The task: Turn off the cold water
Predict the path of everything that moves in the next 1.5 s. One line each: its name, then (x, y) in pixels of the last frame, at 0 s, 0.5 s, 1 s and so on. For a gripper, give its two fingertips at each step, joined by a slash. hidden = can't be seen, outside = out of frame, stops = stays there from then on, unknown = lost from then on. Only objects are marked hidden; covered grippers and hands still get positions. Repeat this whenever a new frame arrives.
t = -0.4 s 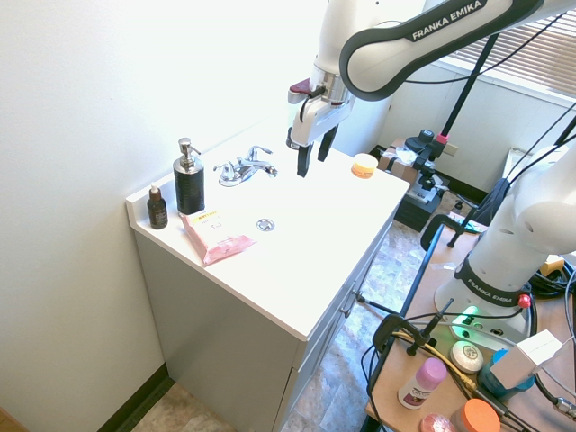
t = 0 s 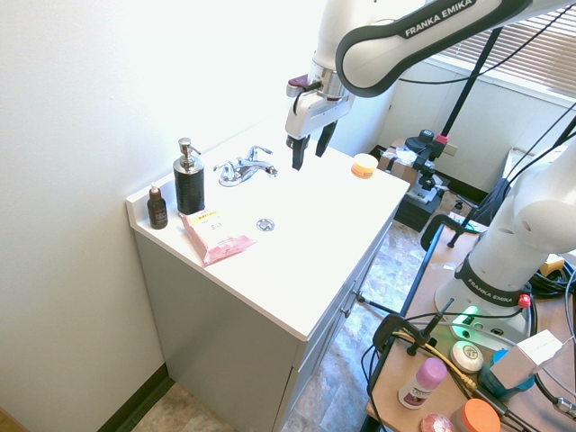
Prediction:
robot gripper: (296, 168)/(319, 156) (265, 155)/(292, 148) (263, 155)/(289, 149) (266, 149)/(293, 142)

